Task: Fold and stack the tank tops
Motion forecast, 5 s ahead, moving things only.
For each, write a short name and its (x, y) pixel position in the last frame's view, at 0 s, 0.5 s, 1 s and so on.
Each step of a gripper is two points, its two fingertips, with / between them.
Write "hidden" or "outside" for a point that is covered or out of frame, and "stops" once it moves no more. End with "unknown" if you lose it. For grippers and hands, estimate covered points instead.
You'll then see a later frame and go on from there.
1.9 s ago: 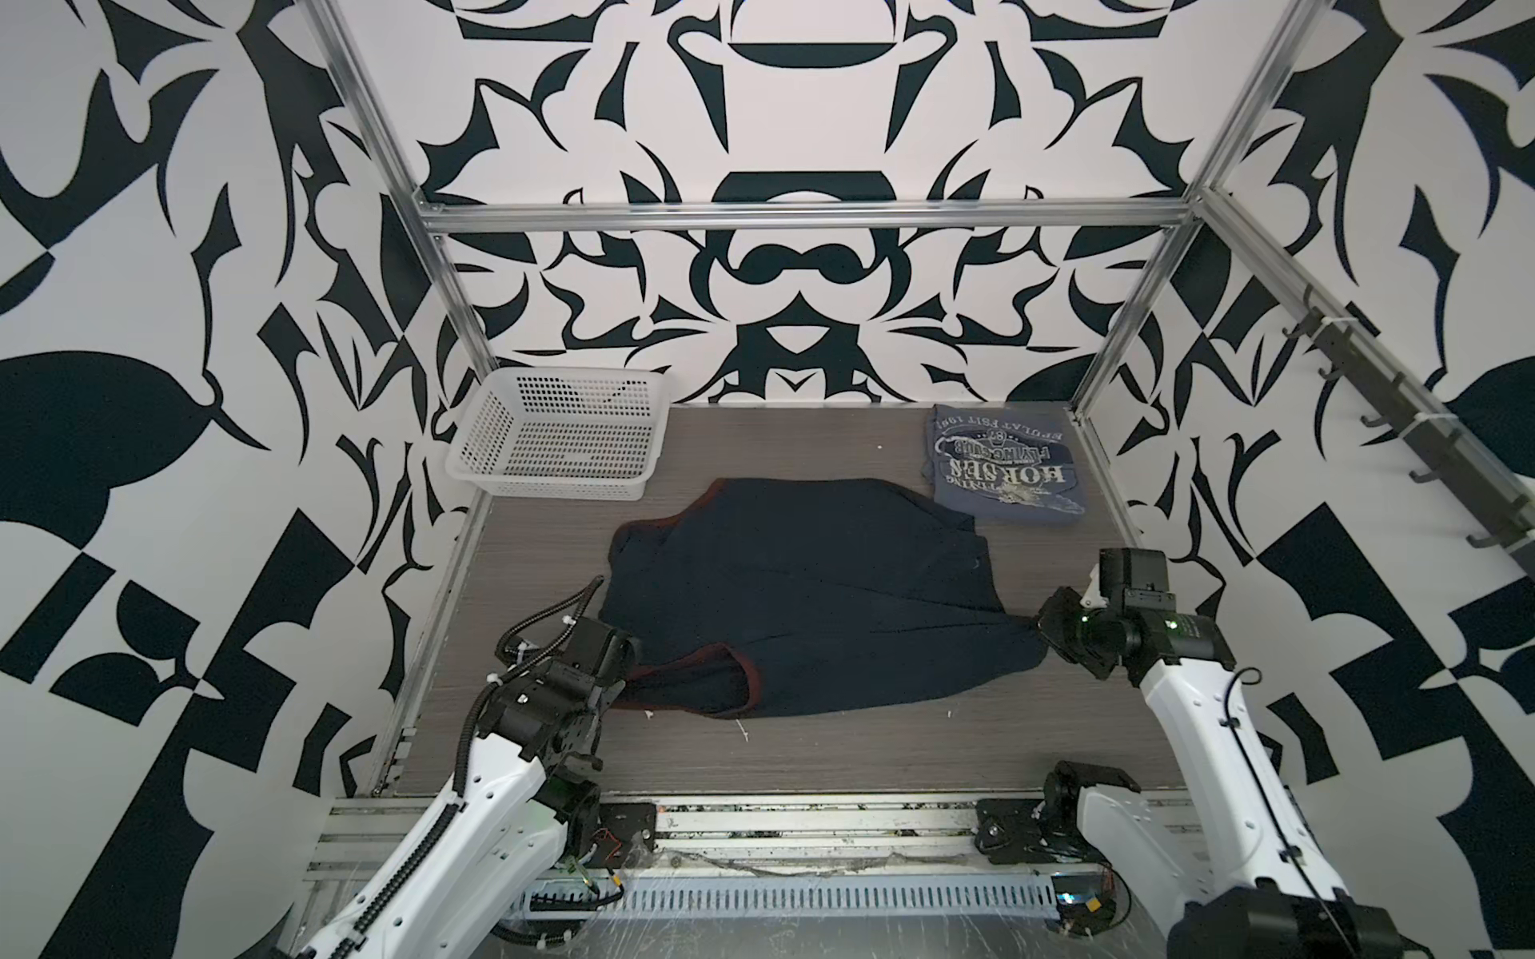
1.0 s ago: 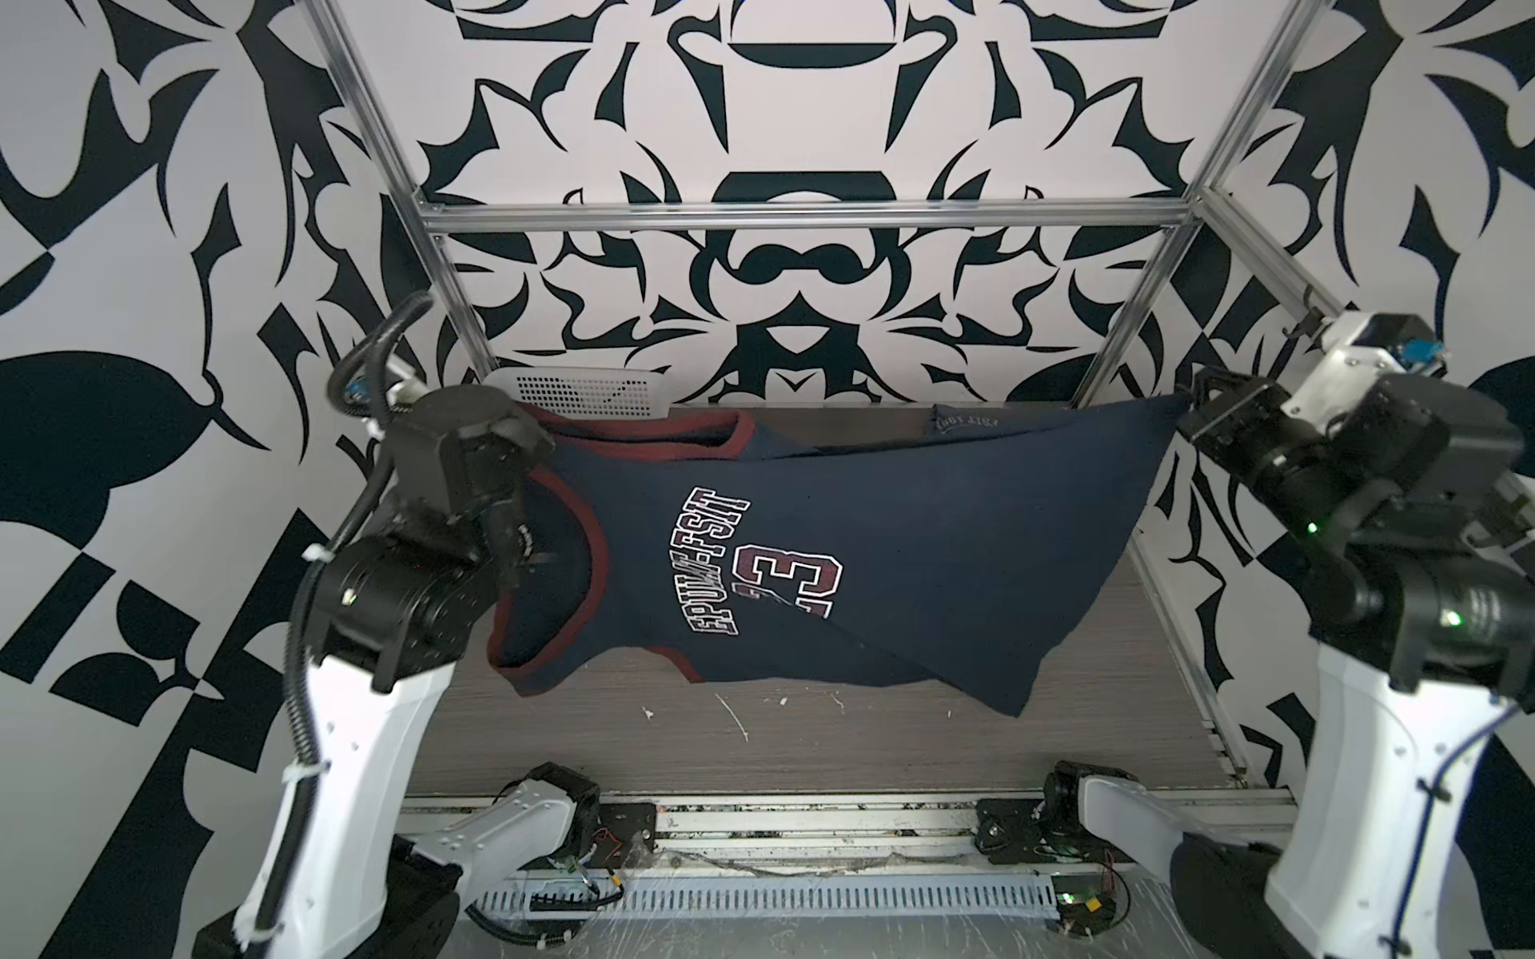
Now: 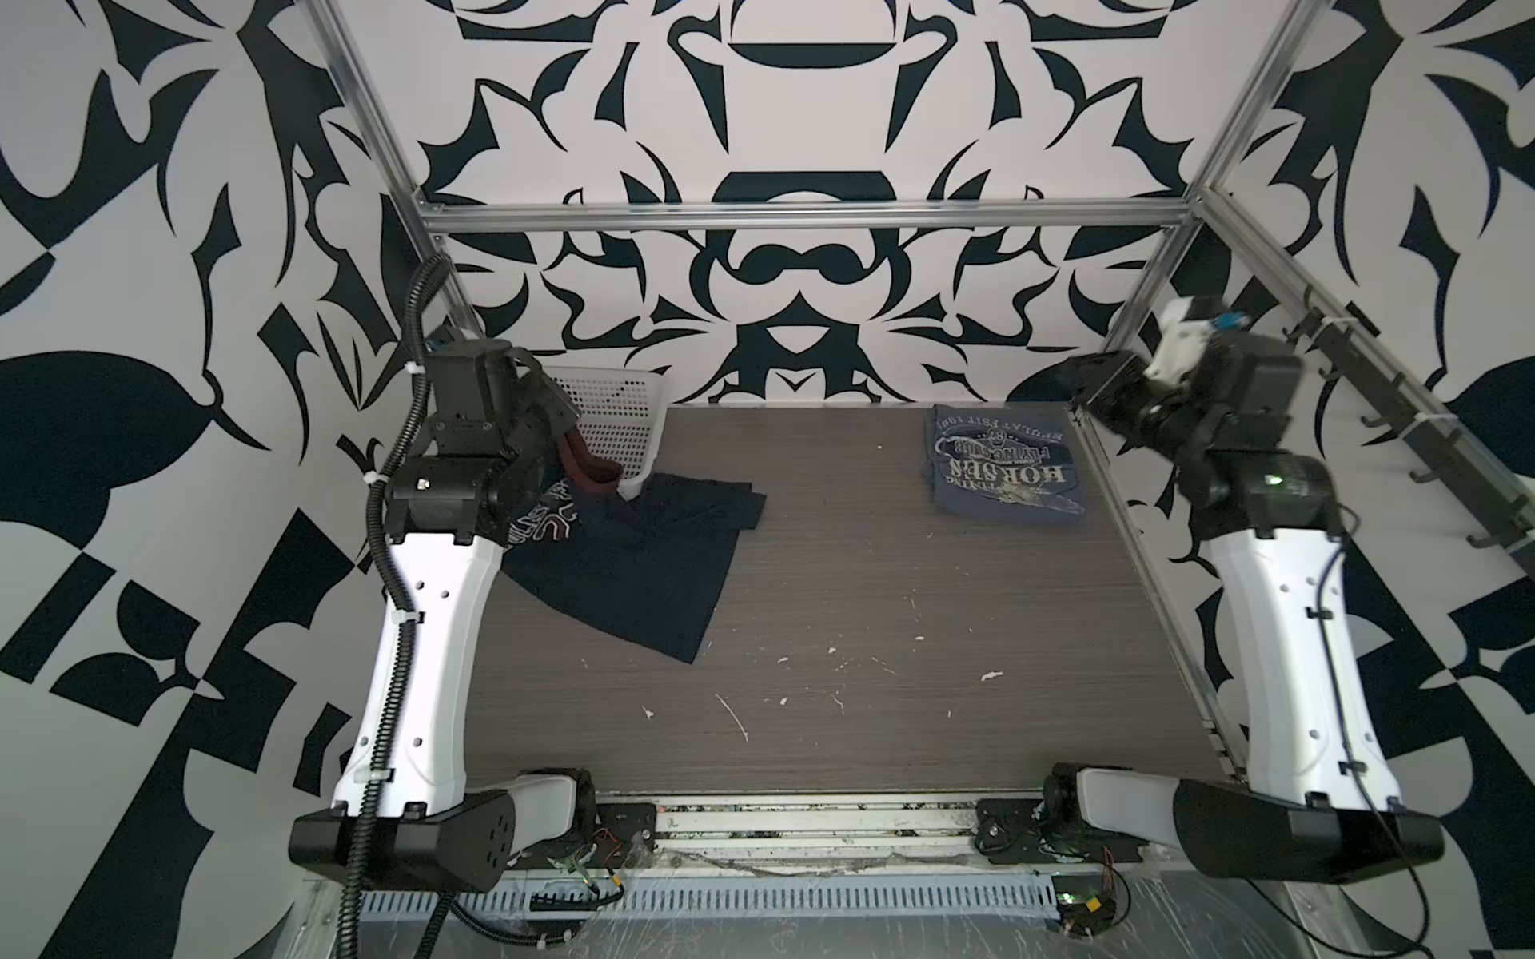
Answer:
navy tank top with red trim: (636, 554) (645, 559) (645, 559) (645, 559) (645, 559) (645, 559) (655, 557) (718, 564) (817, 569) (856, 508) (870, 473)
robot's left gripper: (541, 393)/(542, 392) (535, 463)/(536, 462) (543, 485)/(544, 484) (545, 487)/(545, 486) (545, 488)/(546, 487) (545, 488)/(546, 487) (544, 488)/(545, 487) (548, 484)/(549, 484) (580, 491)/(581, 490) (607, 325)/(608, 324) (593, 508)/(594, 508)
robot's right gripper: (1068, 355)/(1079, 364) (835, 505)/(853, 513) (771, 491)/(786, 502) (754, 493)/(765, 501) (747, 491)/(755, 497) (743, 496)/(751, 503) (750, 500)/(750, 500) (821, 435)/(821, 435) (999, 462)/(999, 462) (1056, 296)/(1056, 296) (1076, 458)/(1077, 458)

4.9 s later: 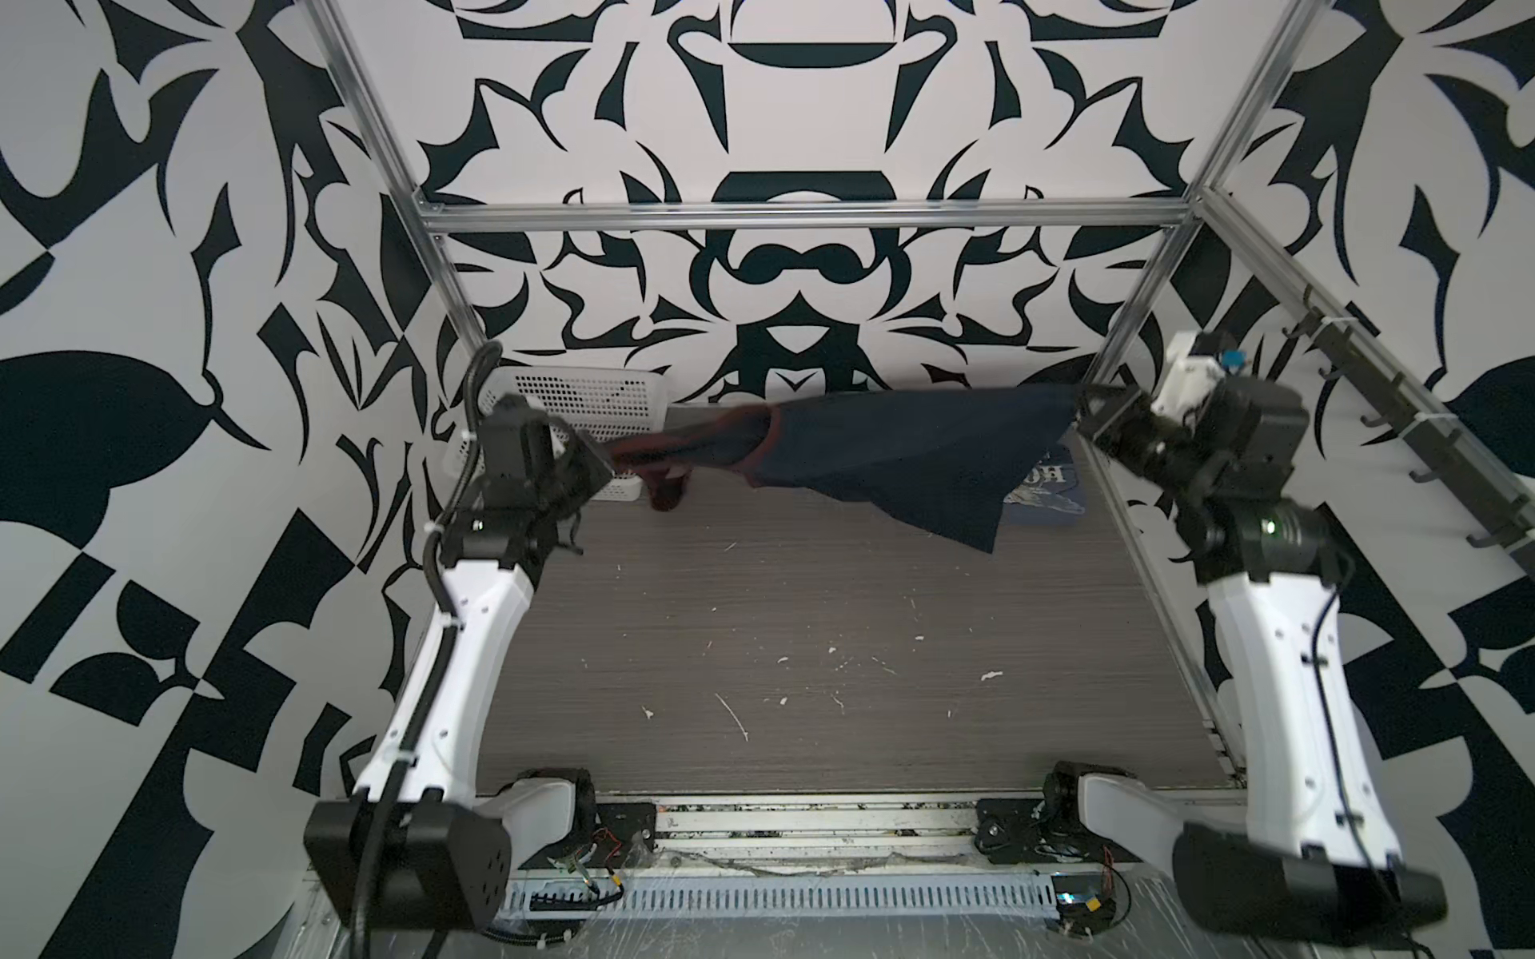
navy tank top with red trim: (880, 451) (830, 560) (811, 606) (811, 607) (811, 614) (809, 632) (813, 642) (815, 645) (815, 645) (808, 669) (791, 683)
robot's left gripper: (598, 448)/(599, 447) (580, 665)/(598, 640) (681, 620)/(723, 598) (747, 646)/(775, 639) (747, 676)/(747, 676) (701, 760)/(717, 753) (684, 663)/(726, 645) (730, 632)/(777, 620) (724, 656)/(771, 641) (715, 706)/(768, 687) (698, 589)/(751, 567)
robot's right gripper: (1079, 386)/(1079, 386) (1050, 643)/(1050, 643) (1051, 671)/(1052, 672) (1053, 682)/(1054, 682) (1056, 691)/(1057, 692) (1058, 699)/(1060, 701) (1053, 638)/(1099, 685) (959, 536)/(996, 564) (943, 519)/(976, 544) (950, 509)/(980, 532) (946, 493)/(978, 513)

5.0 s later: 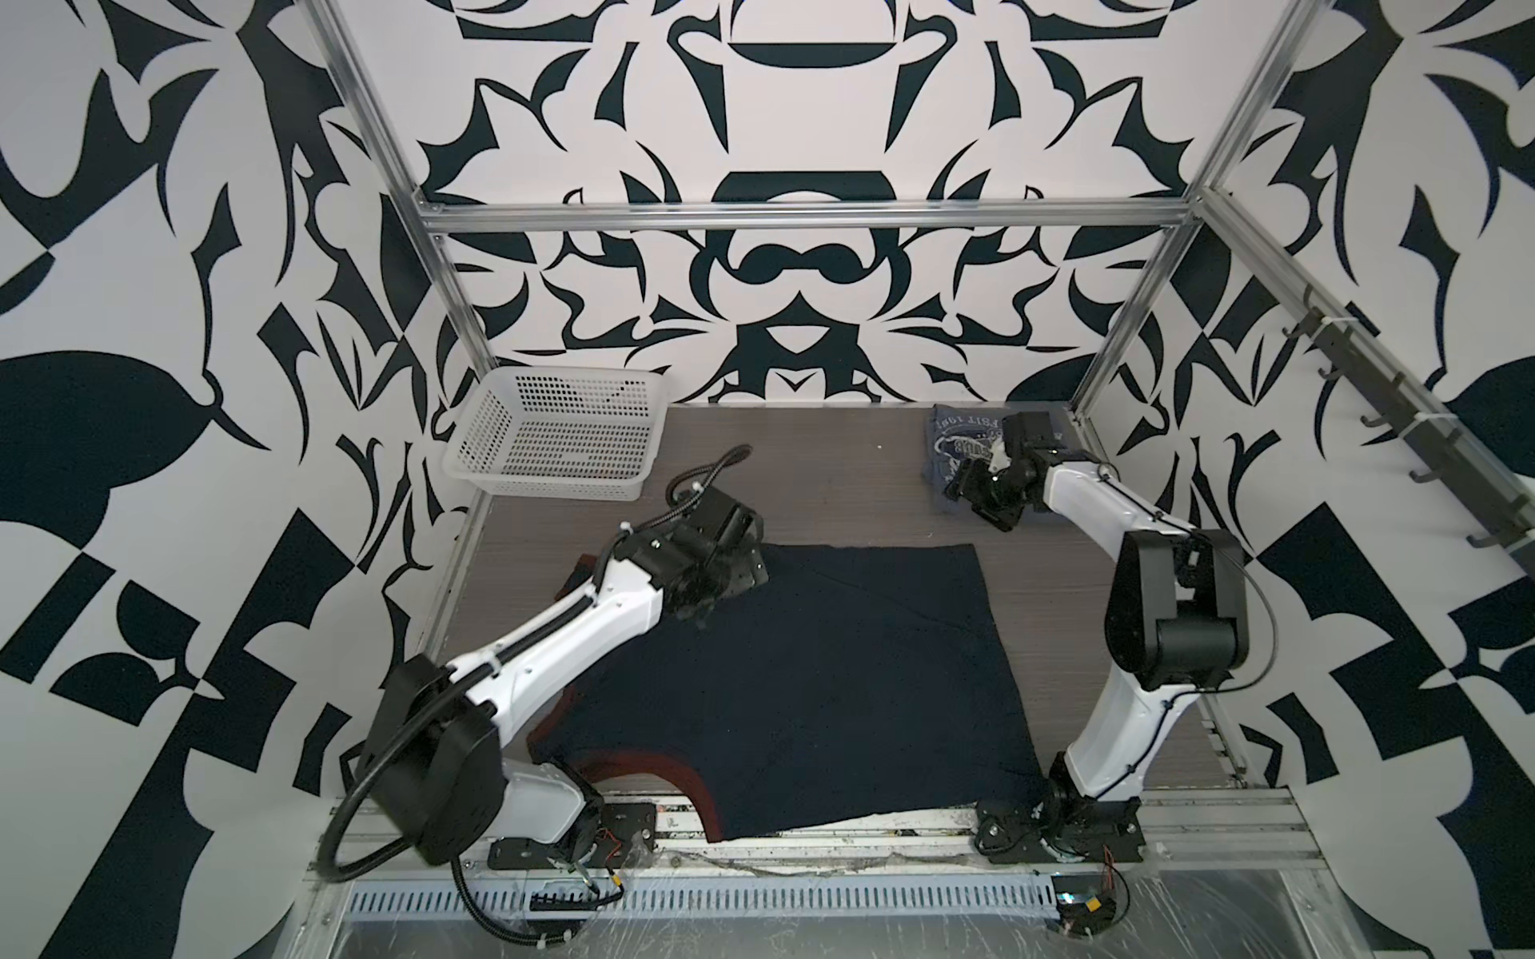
robot's left gripper: (698, 589)/(751, 566) (657, 540)/(702, 521) (666, 542)/(707, 526) (680, 539)/(715, 525) (701, 535)/(719, 529) (704, 525)/(710, 523) (703, 527)/(712, 524) (702, 531)/(714, 526) (703, 533)/(713, 530) (707, 571)/(714, 569) (707, 518)/(737, 508)
robot's right gripper: (946, 493)/(978, 513) (960, 528)/(984, 543) (962, 542)/(963, 542) (961, 542)/(961, 542) (962, 537)/(963, 537) (968, 533)/(969, 533) (965, 546)/(979, 555) (964, 554)/(964, 554) (976, 543)/(976, 543) (984, 613)/(984, 613) (989, 663)/(990, 663)

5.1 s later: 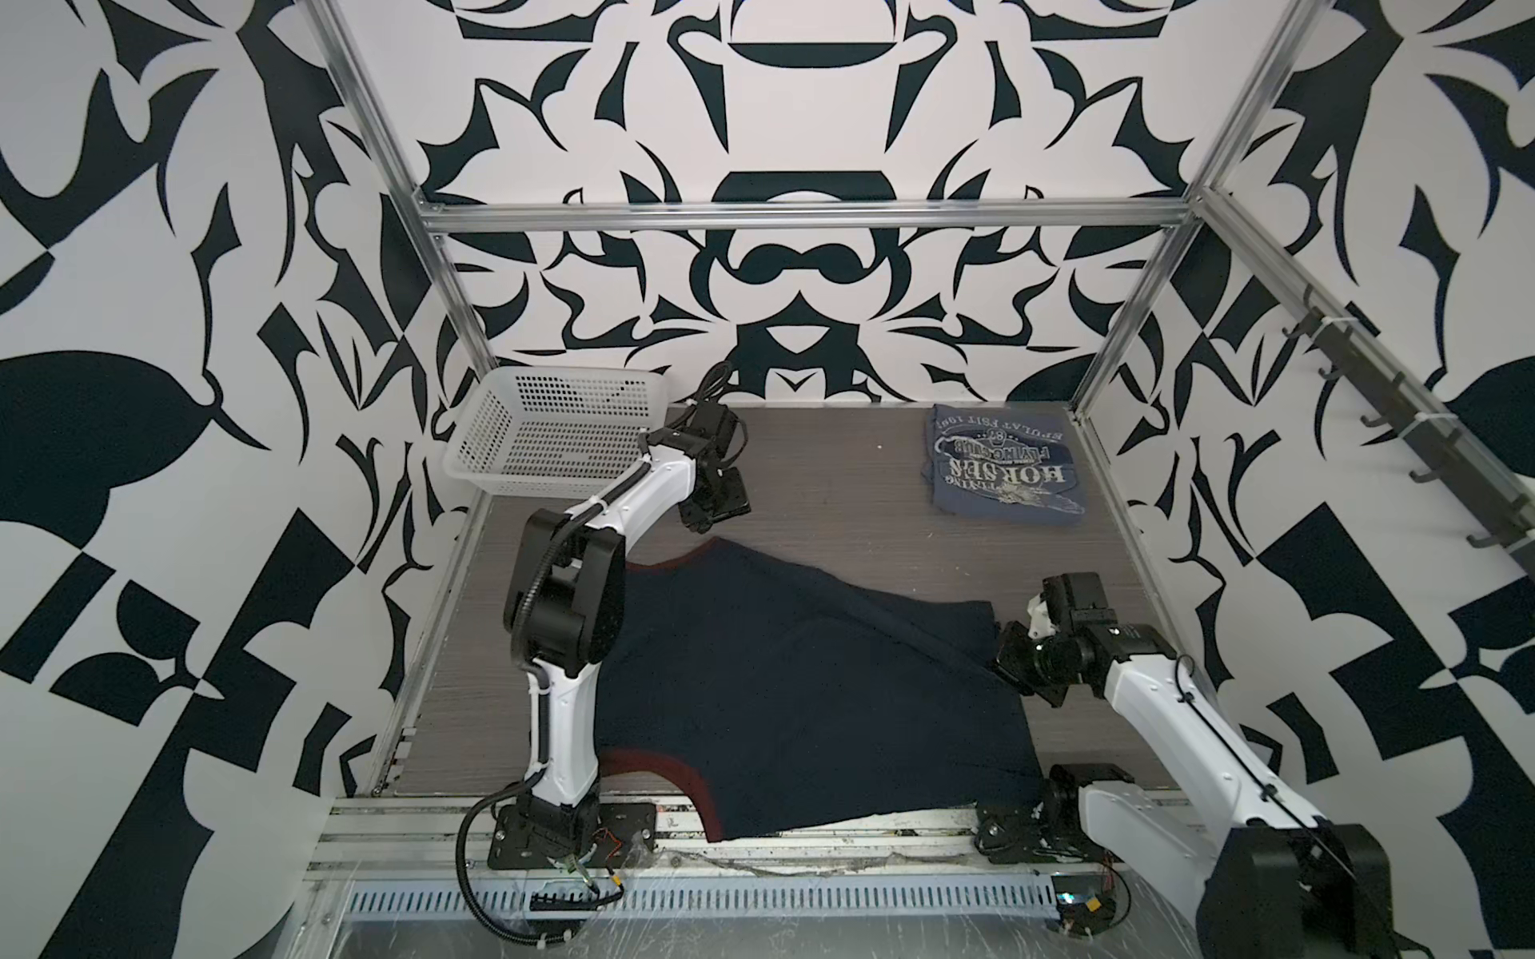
navy tank top with red trim: (782, 695) (784, 699) (787, 703) (789, 705) (789, 705) (789, 705) (790, 699) (794, 668) (811, 639) (815, 633) (808, 647)
robot's left gripper: (710, 520)/(740, 511) (723, 545)/(741, 542) (715, 606)/(739, 602) (722, 556)/(757, 549) (715, 582)/(743, 578) (724, 589)/(740, 586) (731, 584)/(731, 584) (697, 501)/(697, 501) (711, 485)/(711, 485) (711, 510)/(711, 510) (699, 556)/(699, 556)
robot's right gripper: (989, 667)/(990, 667) (990, 674)/(990, 674) (994, 677)/(994, 677) (996, 678)/(996, 678) (996, 678)/(996, 679) (996, 678)/(997, 678) (998, 666)/(999, 666) (998, 543)/(999, 543) (998, 496)/(999, 497) (995, 544)/(995, 544) (981, 609)/(996, 622)

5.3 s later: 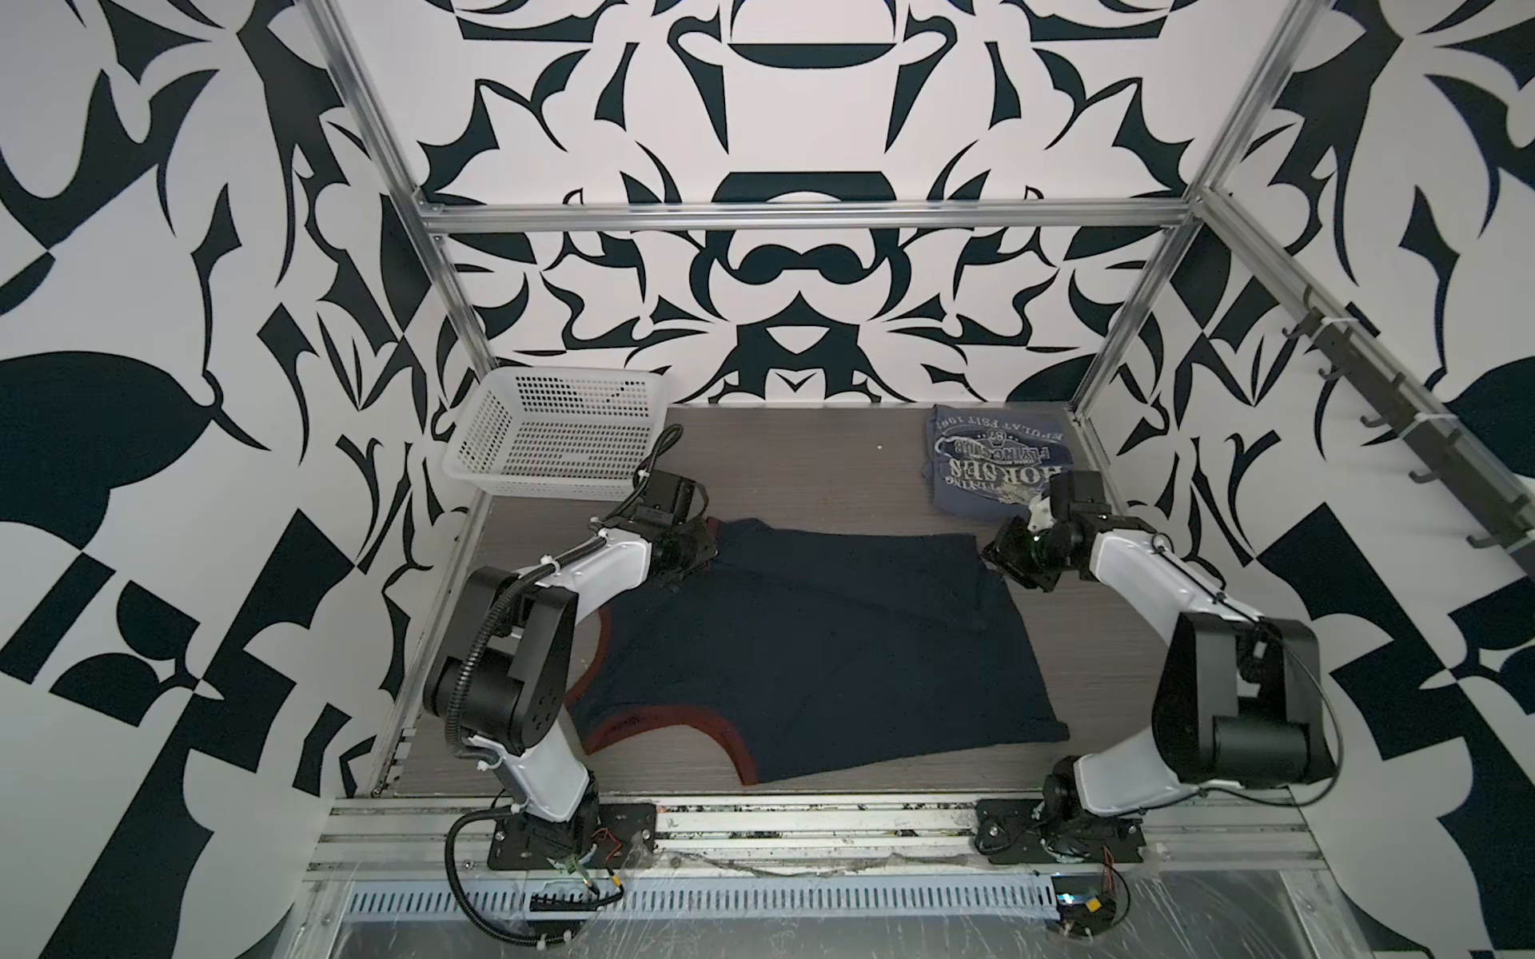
robot's left gripper: (700, 554)/(700, 554) (700, 556)/(700, 556) (700, 557)/(700, 557) (702, 546)/(702, 546) (703, 548)/(703, 548) (703, 547)/(703, 547) (703, 540)/(703, 540) (702, 493)/(702, 493) (712, 489)/(712, 489) (713, 501)/(713, 501) (728, 555)/(728, 555)
robot's right gripper: (983, 552)/(998, 564) (970, 572)/(981, 582) (966, 572)/(970, 575) (963, 566)/(968, 570) (949, 568)/(954, 572) (953, 575)/(957, 578) (967, 552)/(967, 552) (983, 479)/(984, 479) (973, 445)/(974, 446) (978, 453)/(978, 453) (999, 496)/(999, 496)

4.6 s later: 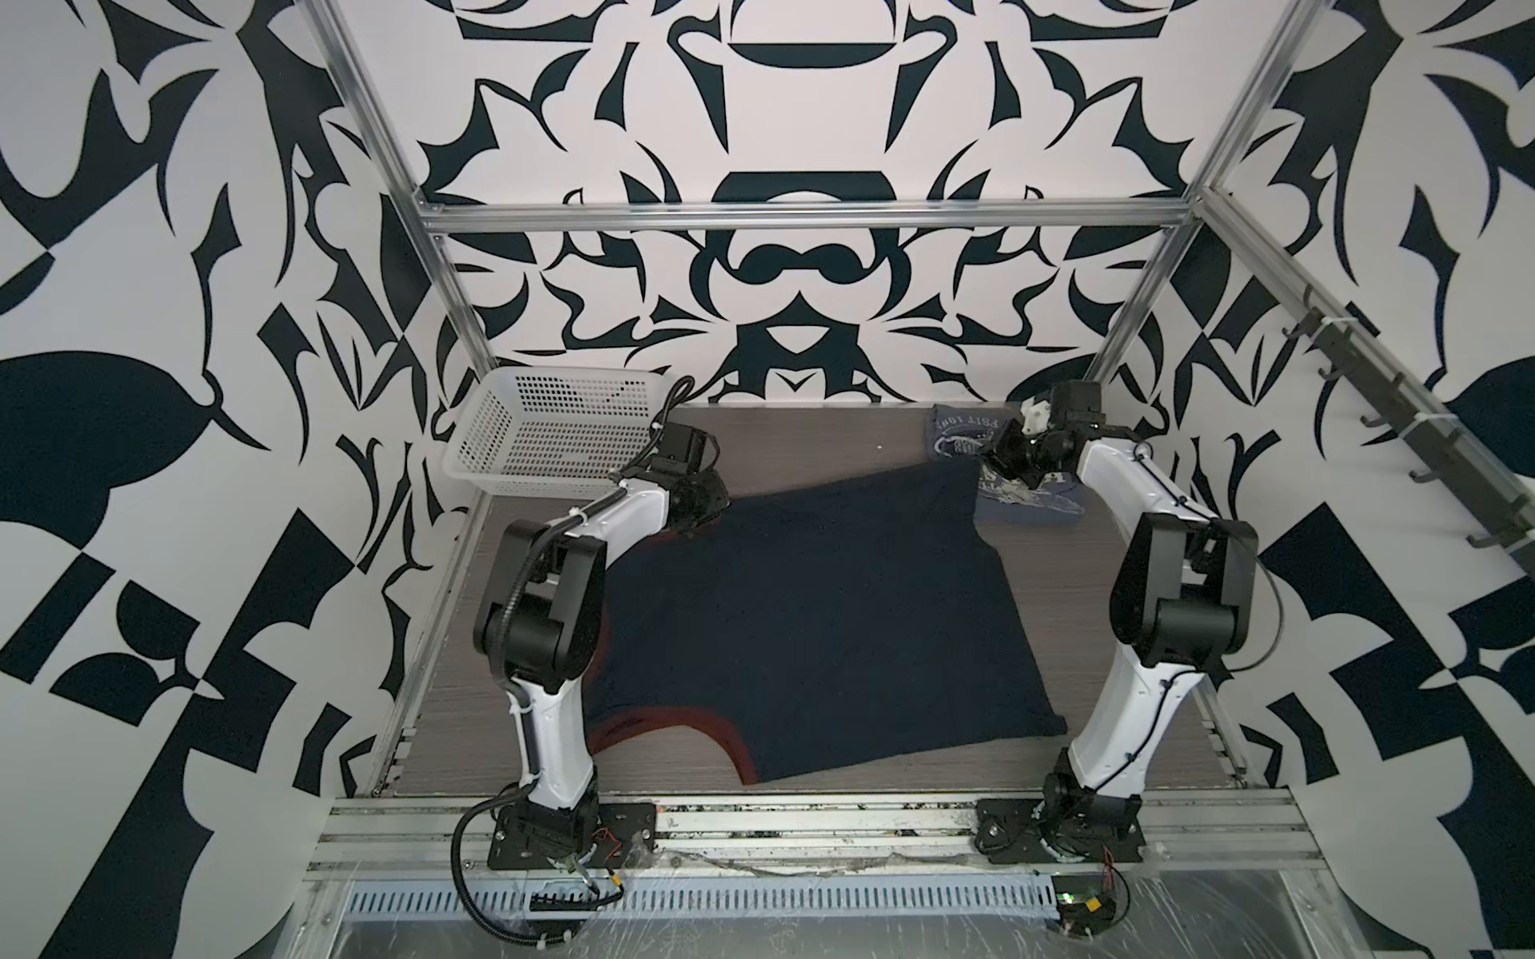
robot's left gripper: (714, 505)/(714, 505) (730, 565)/(730, 565) (738, 606)/(738, 606) (735, 612)/(742, 608) (668, 555)/(706, 532) (622, 547)/(658, 531) (617, 556)/(638, 547) (601, 576)/(616, 568) (612, 550)/(639, 536) (614, 554)/(637, 543) (597, 575)/(607, 569)
robot's right gripper: (981, 455)/(981, 456) (1000, 506)/(1000, 507) (1015, 570)/(1015, 570) (1021, 573)/(1022, 573) (1025, 551)/(1047, 577) (989, 565)/(1013, 589) stops

